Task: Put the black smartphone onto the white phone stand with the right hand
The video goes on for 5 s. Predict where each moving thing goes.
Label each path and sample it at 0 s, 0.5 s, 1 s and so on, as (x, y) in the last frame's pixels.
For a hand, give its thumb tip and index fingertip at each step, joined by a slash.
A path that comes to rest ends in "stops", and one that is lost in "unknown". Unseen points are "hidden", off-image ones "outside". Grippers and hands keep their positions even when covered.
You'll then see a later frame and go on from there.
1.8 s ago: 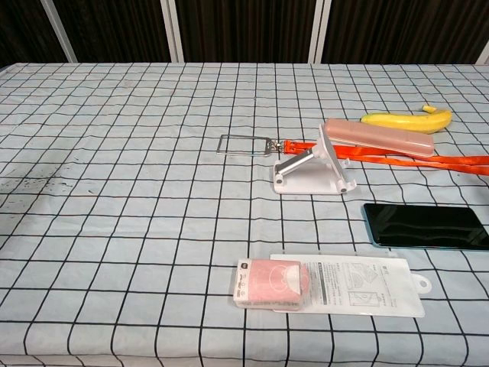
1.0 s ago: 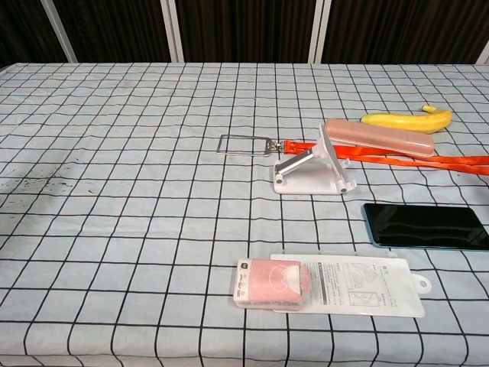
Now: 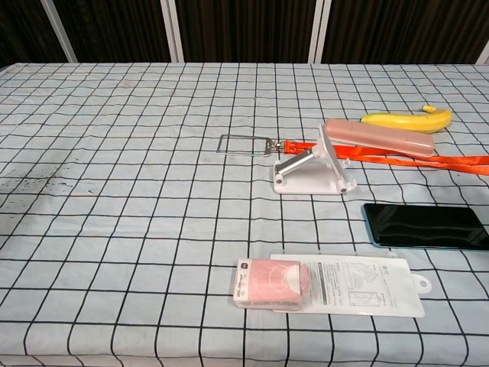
black smartphone: (427, 226) (427, 226) (427, 226) (427, 226) (427, 226) (427, 226) (427, 226) (426, 226) (426, 226) (430, 229) (435, 197)
right robot hand: outside (487, 218)/(458, 156) (469, 245)/(437, 181) (447, 252)/(417, 190) (434, 256)/(405, 196) (424, 253)/(399, 196) (420, 252)/(400, 203) (419, 252)/(400, 204) (419, 252)/(400, 204) (422, 255)/(403, 206) (427, 223)/(412, 174)

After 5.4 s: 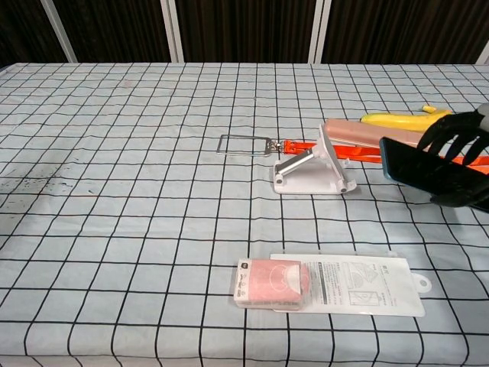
black smartphone: (439, 174) (405, 115) (376, 66) (368, 78) (351, 106) (345, 119) (343, 125) (339, 129) (332, 135) (326, 138) (326, 138)
right robot hand: (430, 200)/(419, 151) (399, 131)/(391, 98) (374, 74)/(364, 62) (364, 87)/(355, 72) (347, 116)/(340, 98) (341, 128)/(336, 110) (338, 133)/(335, 115) (334, 140)/(330, 116) (329, 149)/(327, 114) (332, 156)/(343, 115) (372, 153)/(389, 100)

